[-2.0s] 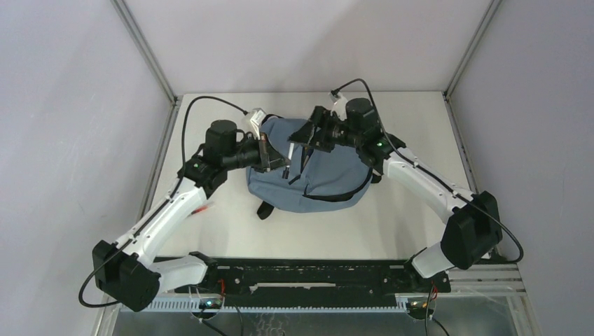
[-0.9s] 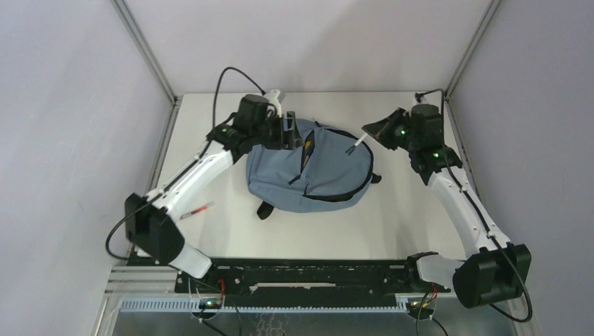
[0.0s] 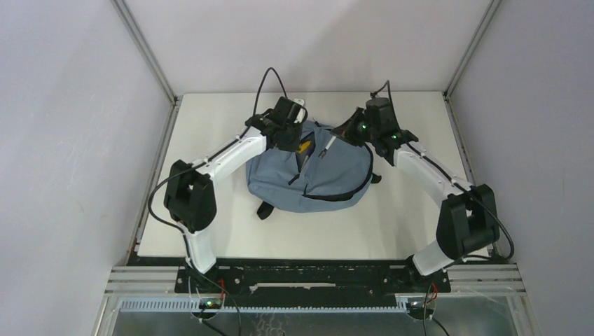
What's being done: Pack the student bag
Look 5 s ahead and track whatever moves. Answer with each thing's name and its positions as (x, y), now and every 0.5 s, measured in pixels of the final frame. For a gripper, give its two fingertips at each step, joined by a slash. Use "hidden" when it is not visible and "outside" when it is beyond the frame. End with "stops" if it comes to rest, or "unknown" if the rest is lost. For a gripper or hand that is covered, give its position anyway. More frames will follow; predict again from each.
red pen: hidden hidden hidden (194, 212) (194, 212) (194, 212) (195, 212) (202, 205) (209, 197) (250, 177) (294, 156)
robot's left gripper: (295, 148)/(295, 148) (297, 146)/(297, 146) (296, 143)/(296, 143) (252, 141)/(272, 139) (191, 214)/(209, 195) (195, 227)/(207, 206) (196, 224)/(205, 203) (199, 216)/(203, 208) (217, 194)/(217, 194) (270, 150)/(270, 150) (300, 159)/(300, 159)
robot's right gripper: (334, 133)/(334, 133) (312, 135)/(312, 135) (306, 135)/(318, 141) (351, 126)/(363, 132) (353, 134)/(365, 141) (351, 137)/(363, 144) (352, 141)/(365, 147) (351, 142)/(363, 148) (353, 142)/(365, 148) (341, 131)/(353, 138) (303, 136)/(314, 142)

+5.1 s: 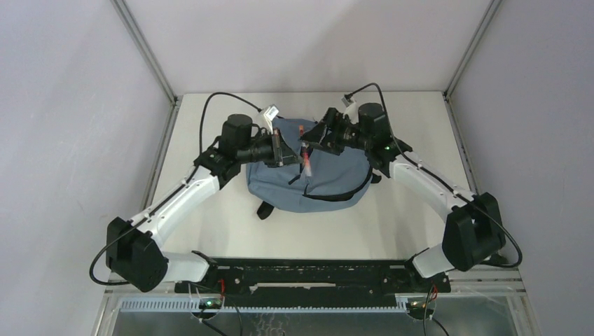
red pen: (304, 151) (323, 170) (322, 176) (322, 179) (325, 176) (328, 164) (329, 148) (322, 144) (311, 147) hidden hidden
robot's left gripper: (303, 159)/(303, 159) (302, 156)/(302, 156) (287, 157)/(301, 156) (282, 158)/(297, 157) (281, 158)/(296, 157) (280, 156)/(300, 154) (292, 148)/(306, 147) (298, 151)/(298, 151) (299, 145)/(299, 145) stops
robot's right gripper: (299, 139)/(310, 145) (310, 146)/(311, 146) (328, 151)/(340, 160) (322, 164)/(332, 174) (332, 166)/(333, 166) (334, 145)/(334, 145) (335, 132)/(335, 132) (328, 130)/(328, 130) (315, 137)/(315, 137) (303, 144)/(311, 147) (347, 120)/(354, 124)

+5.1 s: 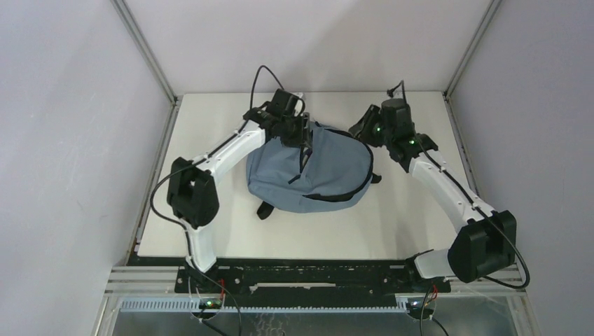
robot's left gripper: (301, 146)/(312, 146) (297, 156)/(302, 157) (287, 176)/(302, 185) (290, 178)/(295, 182) (290, 174)/(290, 174) (296, 161)/(296, 161) (299, 159)/(299, 159) (300, 158)/(300, 158) (301, 146)/(301, 146) (308, 123)/(308, 123) (316, 121)/(316, 121)
robot's right gripper: (350, 130)/(357, 134) (341, 157)/(342, 157) (332, 163)/(333, 163) (336, 162)/(336, 163) (336, 163)/(336, 163) (320, 171)/(323, 171) (302, 169)/(312, 169) (302, 170)/(302, 170) (302, 171)/(302, 171) (302, 179)/(302, 179) (305, 177)/(305, 177)

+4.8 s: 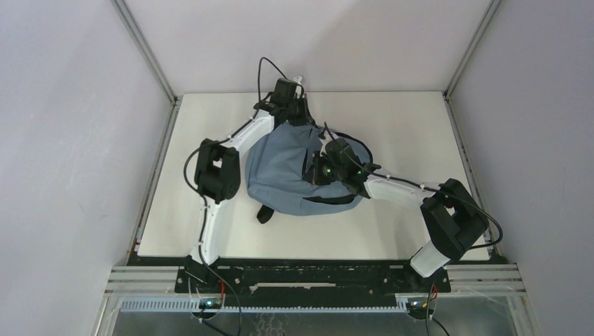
blue-grey backpack: (308, 168) (309, 170) (311, 168) (313, 167) (326, 169) (340, 174) stops
robot's left gripper: (312, 121)/(312, 121) (309, 112)/(318, 110) (260, 137)/(276, 136) (265, 186)/(280, 184) (287, 135)/(302, 133) (287, 127)/(303, 128) (285, 172)/(301, 176) (286, 178)/(298, 179) (294, 170)/(301, 170) (292, 170)/(303, 171) (294, 163)/(302, 164)
robot's right gripper: (303, 180)/(303, 180) (301, 186)/(313, 185) (359, 150)/(373, 157) (363, 167)/(365, 168) (332, 201)/(332, 201) (366, 168)/(371, 171) (376, 176)/(381, 179) (377, 183)/(381, 187) stops

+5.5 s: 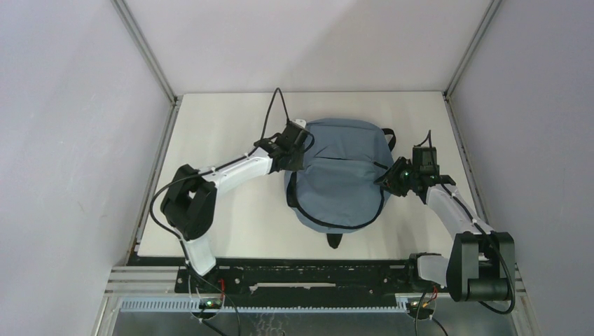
blue-grey backpack: (340, 174) (341, 175) (335, 171) (324, 158) stops
robot's left gripper: (296, 164)/(296, 164) (300, 171)/(300, 171) (308, 196)/(308, 196) (311, 200)/(322, 203) (289, 182)/(306, 180) (291, 185)/(307, 179) (292, 192)/(308, 186) (292, 193)/(307, 186) stops
robot's right gripper: (375, 182)/(380, 186) (351, 174)/(357, 177) (328, 166)/(334, 168) (327, 151)/(333, 154) (333, 178)/(348, 179) (320, 213)/(333, 203) (316, 203)/(332, 190) (318, 192)/(328, 185) (325, 203)/(337, 194) (331, 203)/(336, 200) (327, 202)/(331, 199)

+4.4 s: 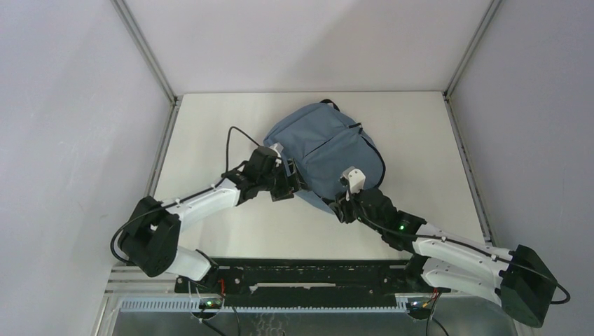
blue-grey backpack: (325, 157) (325, 157) (325, 157) (325, 157) (324, 157) (319, 155) (310, 157) stops
robot's left gripper: (294, 195)/(309, 188) (295, 196)/(310, 190) (295, 196)/(310, 190) (296, 195)/(312, 188) (308, 191)/(310, 190) (298, 181)/(298, 181) (274, 178)/(274, 178) stops
robot's right gripper: (331, 204)/(337, 200) (328, 201)/(330, 199) (327, 201)/(327, 201) (326, 196)/(326, 196) (327, 197)/(327, 197) (341, 195)/(341, 195) (344, 193)/(356, 192) (339, 190)/(349, 196) (337, 190)/(347, 199) (334, 183)/(336, 186) (326, 166)/(326, 166)

